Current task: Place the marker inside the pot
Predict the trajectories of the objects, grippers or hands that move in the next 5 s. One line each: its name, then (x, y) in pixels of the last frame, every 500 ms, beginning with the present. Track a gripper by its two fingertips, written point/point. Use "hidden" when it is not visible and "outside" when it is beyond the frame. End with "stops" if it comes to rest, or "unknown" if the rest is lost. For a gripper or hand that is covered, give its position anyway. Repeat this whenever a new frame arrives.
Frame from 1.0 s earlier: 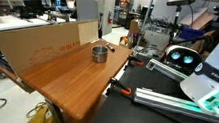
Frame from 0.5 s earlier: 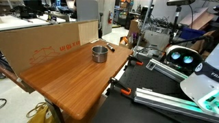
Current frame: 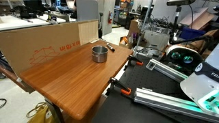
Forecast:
black robot gripper: outside outside outside outside outside outside outside (94, 25)/(107, 28) (100, 36)/(113, 38) (103, 41)/(114, 42) (105, 44)/(113, 44)

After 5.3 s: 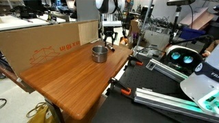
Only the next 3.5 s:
black and white marker: (111, 47) (108, 45) (105, 40) (101, 33) (98, 40) (96, 45) (97, 47) (98, 50)
black robot gripper: (105, 46)/(113, 46) (104, 43)/(108, 43) (102, 38)/(104, 38) (96, 29)/(99, 30) (92, 35)/(95, 36) (90, 39)/(95, 39) (92, 40)/(99, 41) (93, 42)/(104, 42)

